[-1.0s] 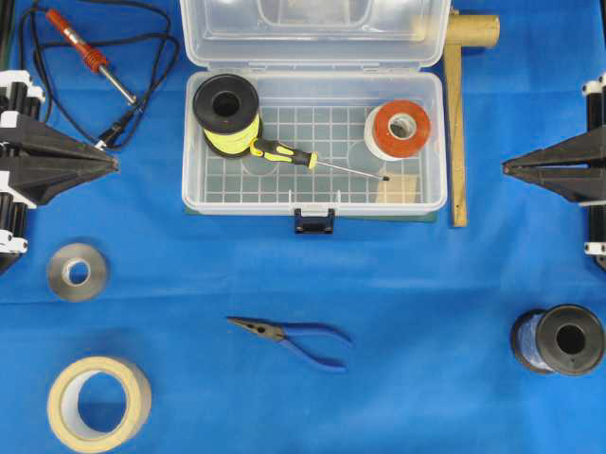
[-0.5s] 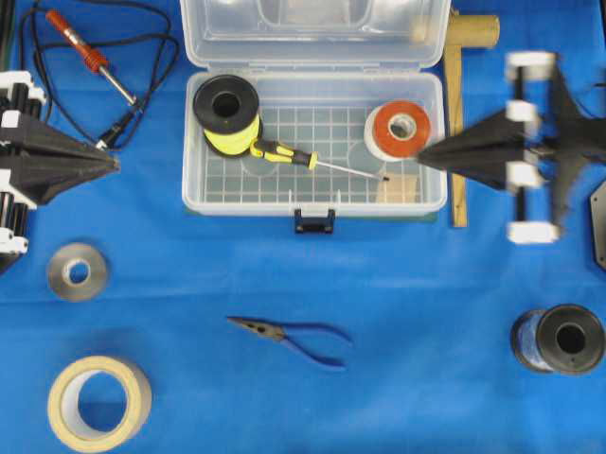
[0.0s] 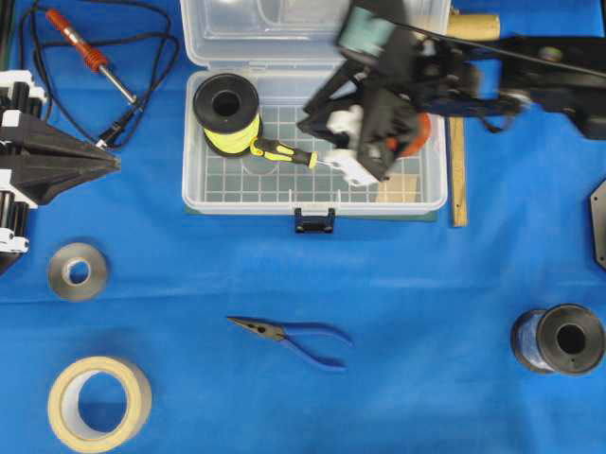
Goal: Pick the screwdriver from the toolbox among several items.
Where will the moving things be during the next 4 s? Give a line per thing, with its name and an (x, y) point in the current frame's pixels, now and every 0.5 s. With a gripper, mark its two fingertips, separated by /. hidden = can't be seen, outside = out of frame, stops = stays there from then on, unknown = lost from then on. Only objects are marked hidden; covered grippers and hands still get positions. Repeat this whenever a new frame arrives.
yellow and black screwdriver: (314, 161) (314, 161) (314, 161) (322, 168) (328, 202) (314, 244) (301, 286) (295, 303) (295, 303)
robot's right gripper: (302, 134)/(315, 108) (282, 159)/(312, 121) (292, 171)/(312, 147) (302, 160)/(315, 145) (309, 238)/(322, 217) (273, 308)/(285, 287) (268, 312)/(279, 292) (274, 308)/(301, 257) (391, 265)/(412, 200)

